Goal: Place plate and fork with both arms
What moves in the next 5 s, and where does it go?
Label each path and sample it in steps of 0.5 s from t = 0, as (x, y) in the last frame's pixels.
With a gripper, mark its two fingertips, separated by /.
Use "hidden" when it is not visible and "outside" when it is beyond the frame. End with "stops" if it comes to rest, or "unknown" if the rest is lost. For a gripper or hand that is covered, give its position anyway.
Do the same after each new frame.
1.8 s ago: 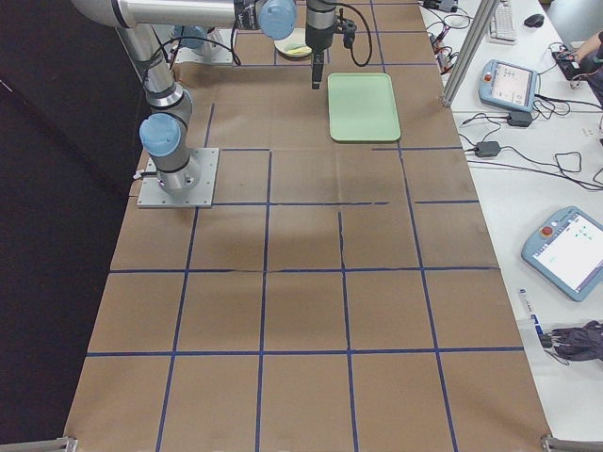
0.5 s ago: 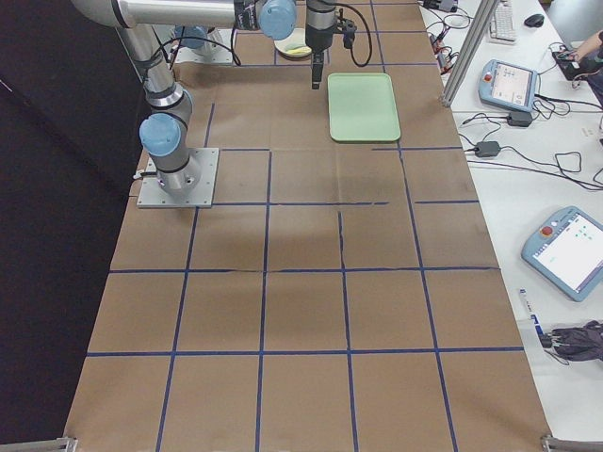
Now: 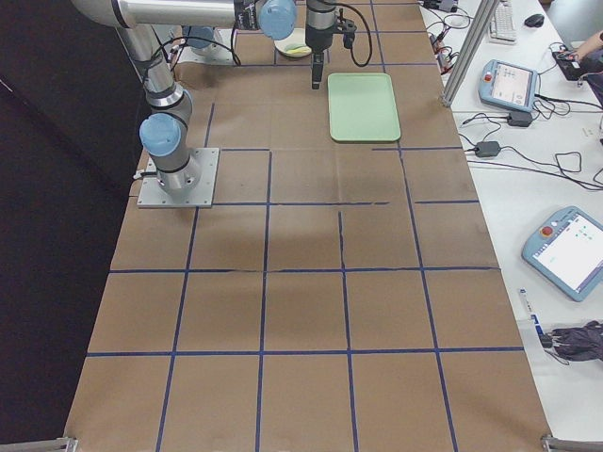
white round plate: (296, 43) (296, 43) (296, 43) (296, 43) (296, 43) (296, 43) (301, 41) (310, 41) (326, 49) (347, 69) (352, 79)
yellow plastic fork: (302, 50) (302, 50) (302, 50) (302, 50) (302, 50) (303, 50) (310, 49) (320, 49) (336, 56) (358, 76) (363, 86)
pale green spoon: (299, 46) (299, 46) (299, 46) (299, 46) (299, 46) (299, 46) (305, 46) (315, 46) (331, 53) (352, 73) (357, 83)
robot's left gripper: outside/(295, 0) outside/(297, 5) (302, 9)/(300, 15) (305, 21)/(304, 25) (305, 26)/(304, 29) (303, 30)/(303, 30) (304, 29)/(304, 29) (312, 26)/(312, 26) (333, 34)/(333, 34) (355, 54)/(355, 54) (364, 74)/(363, 74)

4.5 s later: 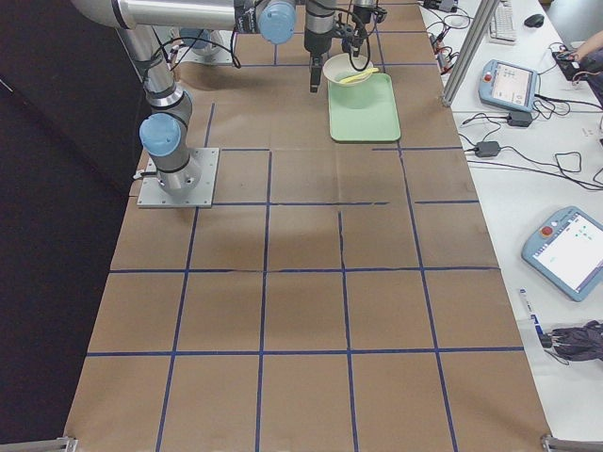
white round plate: (348, 70) (353, 79) (358, 88) (363, 98) stops
yellow plastic fork: (359, 76) (363, 86) (366, 96) (370, 106) stops
pale green spoon: (352, 73) (357, 83) (361, 93) (365, 103) stops
robot's left gripper: (355, 55)/(355, 55) (364, 74)/(364, 75) (371, 82)/(370, 82) (372, 83)/(372, 84) (375, 81)/(372, 84) (369, 48)/(360, 54) outside/(331, 3) outside outside outside outside
robot's right gripper: (314, 73)/(313, 91) (314, 73)/(314, 91) (314, 73)/(313, 91) (314, 73)/(313, 91) (314, 73)/(313, 91) (314, 73)/(313, 91) (315, 72)/(314, 91) (316, 72)/(315, 91) (325, 73)/(324, 91) (344, 67)/(345, 85) (362, 66)/(365, 82)

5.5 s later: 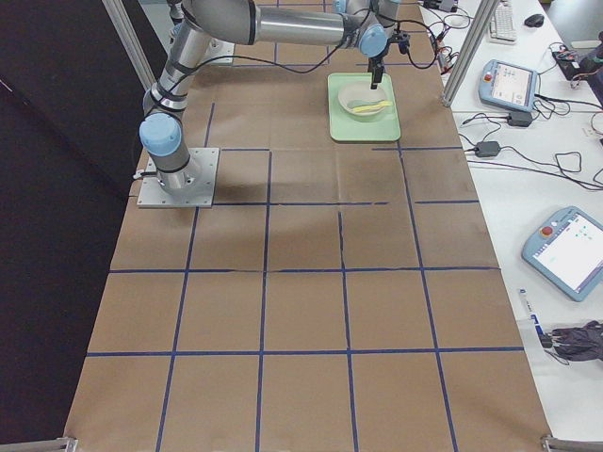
robot's right gripper: (371, 73)/(373, 89) (371, 83)/(373, 96) (370, 93)/(371, 101) (368, 98)/(369, 104) (367, 103)/(368, 108) (366, 105)/(367, 111) (366, 107)/(367, 113) (366, 108)/(367, 112) (367, 108)/(367, 111) (368, 106)/(368, 109) (369, 98)/(369, 101)

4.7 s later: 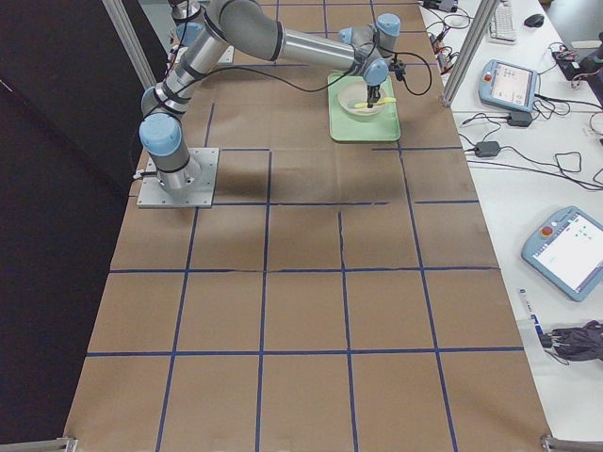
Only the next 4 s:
yellow plastic fork: (375, 103) (373, 110) (370, 118) (368, 125) stops
robot's right gripper: (369, 104)/(369, 107) (367, 98)/(368, 101) (361, 113)/(361, 116) (362, 125)/(362, 128) (363, 126)/(363, 130) (364, 115)/(364, 130) (356, 97)/(358, 113) (332, 81)/(333, 99) (312, 67)/(312, 85)

